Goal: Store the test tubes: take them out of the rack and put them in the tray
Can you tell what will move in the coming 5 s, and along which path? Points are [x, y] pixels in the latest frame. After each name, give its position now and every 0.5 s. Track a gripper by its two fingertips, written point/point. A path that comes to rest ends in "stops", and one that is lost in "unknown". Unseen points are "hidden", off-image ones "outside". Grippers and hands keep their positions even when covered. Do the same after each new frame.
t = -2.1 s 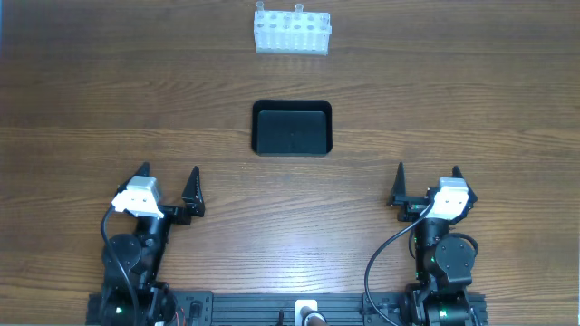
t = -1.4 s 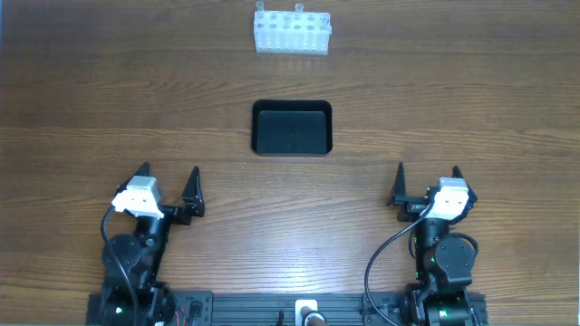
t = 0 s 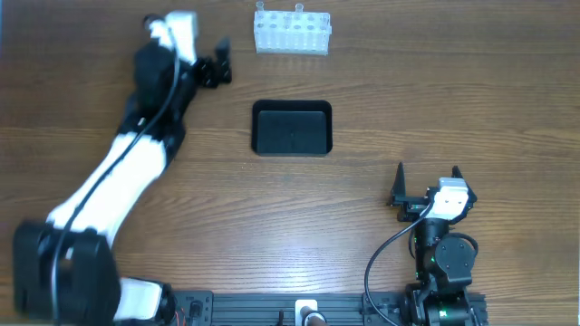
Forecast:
robot's left gripper: [183, 33]/[229, 36] outside outside outside outside/[273, 2] outside/[270, 2] [257, 1]/[265, 2] [260, 2]/[265, 3] outside outside [261, 60]/[267, 60]

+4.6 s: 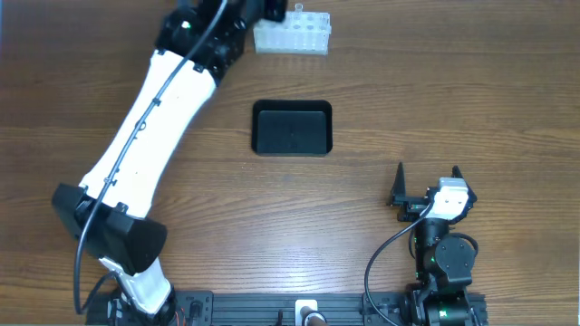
clear test tube: hidden hidden [261, 121] [263, 128] [272, 132] stops
robot's left gripper: outside [260, 68]/[265, 68] [260, 92]/[264, 92] [258, 104]/[271, 103] [257, 39]/[283, 35] [274, 18]/[302, 18] [274, 10]/[302, 9] [276, 9]/[300, 9] [280, 16]/[297, 15] [286, 15]/[291, 15] [287, 14]/[291, 14]

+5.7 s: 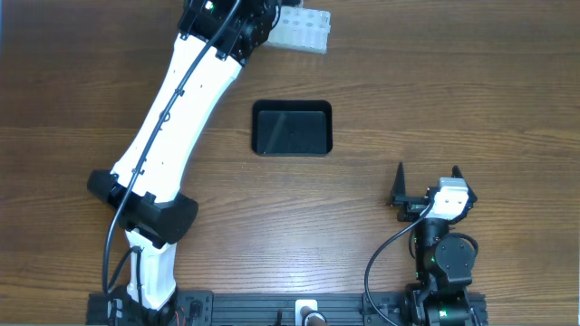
clear test tube: hidden [270, 97] [265, 117] [264, 129] stops
robot's left gripper: outside [267, 71]/[272, 70] [262, 93]/[266, 93] [259, 105]/[268, 104] [243, 74]/[276, 69] [95, 30]/[159, 22] [114, 131]/[170, 134] [135, 152]/[186, 158] [144, 163]/[191, 168] stops

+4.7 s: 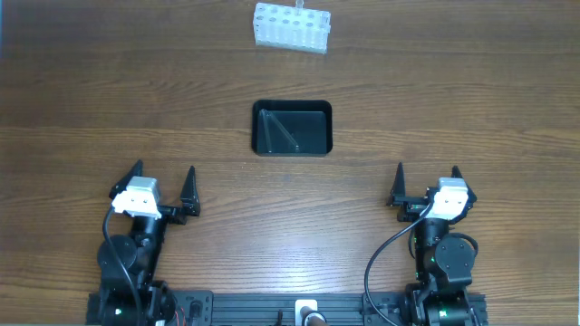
robot's right gripper: [403, 165]/[452, 167] [403, 165]/[453, 168] [405, 161]/[456, 165] [422, 139]/[474, 149] [353, 59]/[402, 56] [274, 36]/[318, 29] [259, 9]/[301, 7] [272, 6]/[311, 7] [283, 6]/[308, 8] [291, 6]/[302, 7] [296, 6]/[301, 7]

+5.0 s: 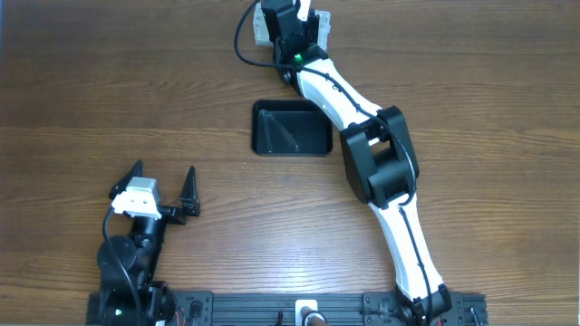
clear test tube: [284, 131] [284, 131] [284, 131] [284, 131] [284, 131] [278, 131] [269, 131] stops
clear test tube: hidden hidden hidden hidden hidden [288, 118] [290, 129] stops
robot's right gripper: [296, 6]/[301, 7] [296, 1]/[299, 2] outside [284, 10]/[285, 10] [281, 62]/[283, 62] [285, 98]/[286, 98] [285, 107]/[290, 107] [276, 105]/[293, 102] outside [305, 7]/[344, 5] [312, 8]/[336, 8]

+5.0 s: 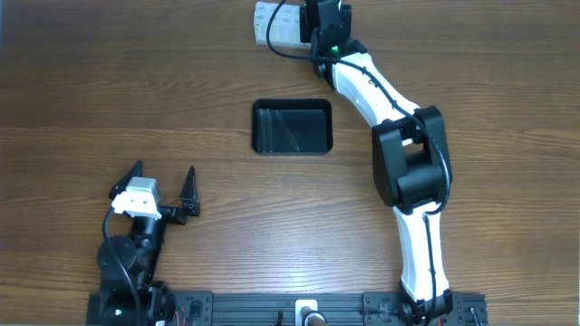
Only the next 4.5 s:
robot's right gripper: [312, 8]/[336, 8] [318, 8]/[330, 9] [322, 9]/[326, 9] [323, 7]/[325, 8] outside [314, 36]/[317, 35] [293, 81]/[296, 81] [292, 101]/[295, 101] [282, 105]/[302, 104] [318, 10]/[369, 6]

